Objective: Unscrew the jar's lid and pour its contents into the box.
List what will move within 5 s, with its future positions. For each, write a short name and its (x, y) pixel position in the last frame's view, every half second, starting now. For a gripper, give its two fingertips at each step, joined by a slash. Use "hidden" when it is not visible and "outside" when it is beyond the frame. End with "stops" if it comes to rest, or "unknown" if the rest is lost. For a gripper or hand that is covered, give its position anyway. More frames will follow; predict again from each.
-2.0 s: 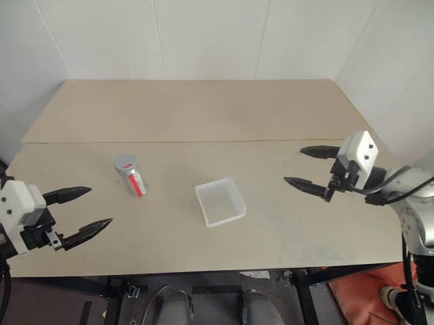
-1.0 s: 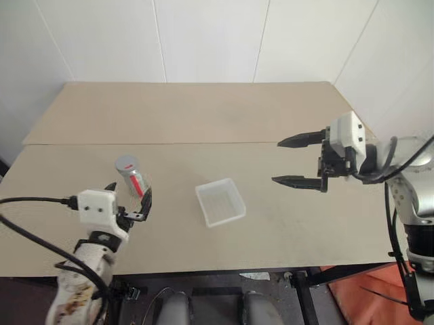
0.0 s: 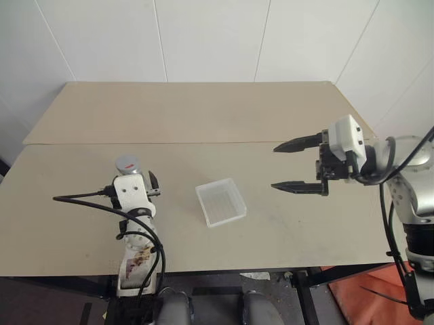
silver jar with red stripe: (132, 177) (132, 177) (138, 175) (168, 167) (197, 158) (205, 158) (205, 163) (206, 170) (203, 171) (195, 164) (192, 164)
gray lid with red mark: (126, 164) (126, 164) (134, 160) (165, 149) (196, 138) (203, 139) (204, 144) (205, 149) (202, 150) (194, 144) (189, 144)
left gripper: (117, 176)/(149, 170) (118, 168)/(150, 162) (126, 167)/(148, 165) (165, 155)/(178, 162) (203, 143)/(208, 159) (211, 144)/(214, 161) (211, 148)/(214, 168) (211, 153)/(215, 176) (209, 155)/(214, 177) (202, 148)/(207, 167) (198, 148)/(203, 168)
right gripper: (273, 150)/(271, 185) (271, 156)/(269, 191) (273, 154)/(271, 190) (238, 134)/(229, 166) (203, 114)/(187, 142) (200, 121)/(182, 145) (194, 128)/(185, 153) (187, 136)/(191, 163) (190, 133)/(195, 164) (198, 114)/(186, 149) (208, 114)/(194, 144)

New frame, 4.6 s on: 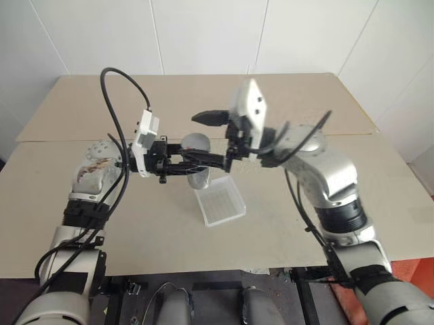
silver jar with red stripe: (197, 164) (190, 164) (183, 164) (193, 162) (194, 161) (191, 160) (187, 162) (191, 162) (189, 161) stops
gray lid with red mark: (195, 144) (188, 144) (180, 144) (191, 141) (192, 140) (189, 140) (184, 142) (188, 140) (186, 140) stops
left gripper: (203, 148)/(208, 167) (197, 148)/(201, 168) (190, 148)/(195, 168) (199, 147)/(204, 166) (200, 146)/(204, 164) (197, 145)/(201, 164) stops
right gripper: (191, 119)/(179, 152) (212, 113)/(198, 142) (233, 107)/(216, 133) (207, 116)/(194, 148) (193, 119)/(179, 150) (198, 119)/(184, 148) (212, 114)/(201, 143) (181, 117)/(170, 147) (186, 119)/(174, 148) (191, 121)/(179, 150) (199, 122)/(187, 152)

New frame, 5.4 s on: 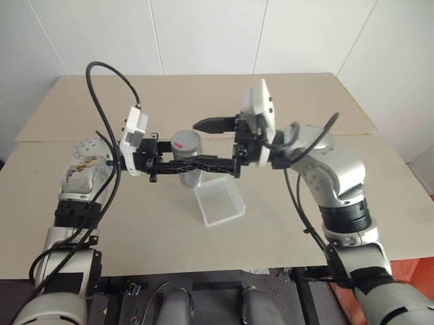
silver jar with red stripe: (189, 162) (189, 162) (189, 162) (186, 164) (189, 152) (208, 144) (223, 150) (212, 137) (186, 140) (207, 115) (228, 167)
gray lid with red mark: (186, 141) (186, 142) (186, 142) (240, 131) (275, 188) stops
left gripper: (195, 146)/(199, 165) (195, 146)/(199, 165) (195, 146)/(200, 165) (193, 151)/(198, 169) (196, 141)/(201, 153) (213, 141)/(218, 136) (230, 154)/(234, 152) (216, 136)/(222, 128) (180, 130)/(195, 140) (216, 118)/(222, 113) (236, 171)/(239, 174)
right gripper: (192, 127)/(182, 160) (180, 125)/(170, 157) (178, 129)/(171, 152) (238, 118)/(226, 133) (274, 174)/(259, 186) (266, 167)/(252, 187) (257, 173)/(246, 195) (256, 169)/(245, 192) (254, 171)/(242, 194) (252, 168)/(241, 192) (253, 165)/(241, 188)

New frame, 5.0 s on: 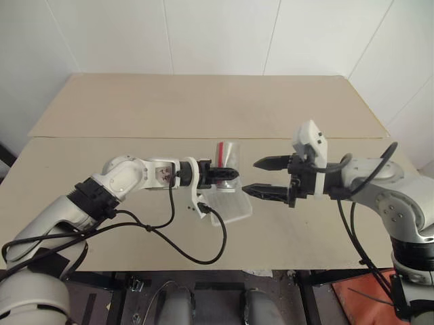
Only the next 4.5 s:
silver jar with red stripe: (228, 167) (221, 150) (192, 118) (171, 149) (210, 123) (210, 136) (201, 123) (174, 137) (176, 160) (173, 160)
left gripper: (236, 171)/(239, 174) (231, 154)/(235, 154) (187, 112)/(203, 122) (163, 141)/(180, 144) (221, 127)/(226, 126) (215, 135)/(222, 139) (200, 113)/(209, 121) (167, 127)/(185, 132) (170, 150)/(187, 158) (141, 179)/(160, 200)
right gripper: (253, 165)/(241, 188) (252, 165)/(241, 189) (252, 168)/(241, 192) (250, 168)/(239, 192) (254, 165)/(243, 189) (255, 161)/(244, 185) (257, 158)/(245, 181) (257, 157)/(245, 181) (258, 156)/(245, 179) (260, 164)/(248, 187)

